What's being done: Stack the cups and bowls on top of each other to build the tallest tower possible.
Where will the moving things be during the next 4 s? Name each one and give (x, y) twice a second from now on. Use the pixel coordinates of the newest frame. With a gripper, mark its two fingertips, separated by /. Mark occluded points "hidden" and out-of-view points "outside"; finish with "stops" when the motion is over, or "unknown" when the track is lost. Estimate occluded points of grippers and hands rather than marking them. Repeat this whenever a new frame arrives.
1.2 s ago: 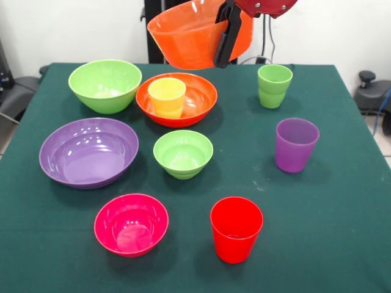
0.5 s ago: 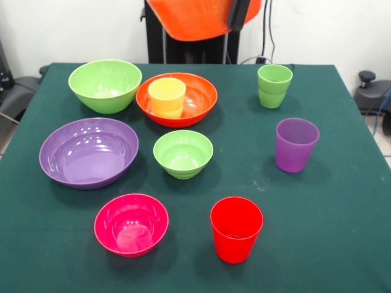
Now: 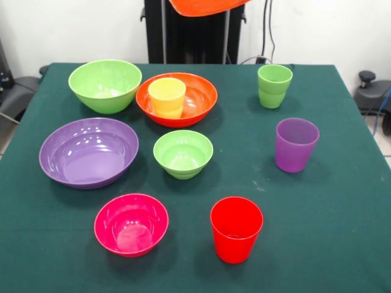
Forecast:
translucent orange bowl: (209, 0) (203, 0) (189, 5) (190, 12) (189, 19) (175, 26) (165, 33) (163, 35) (166, 38)
gripper: outside outside (213, 15)/(213, 15) (211, 27)/(211, 27) (210, 33)/(210, 33) (193, 41)/(193, 41) (180, 51)/(180, 51) (180, 53)/(180, 53) (183, 59)/(183, 59)

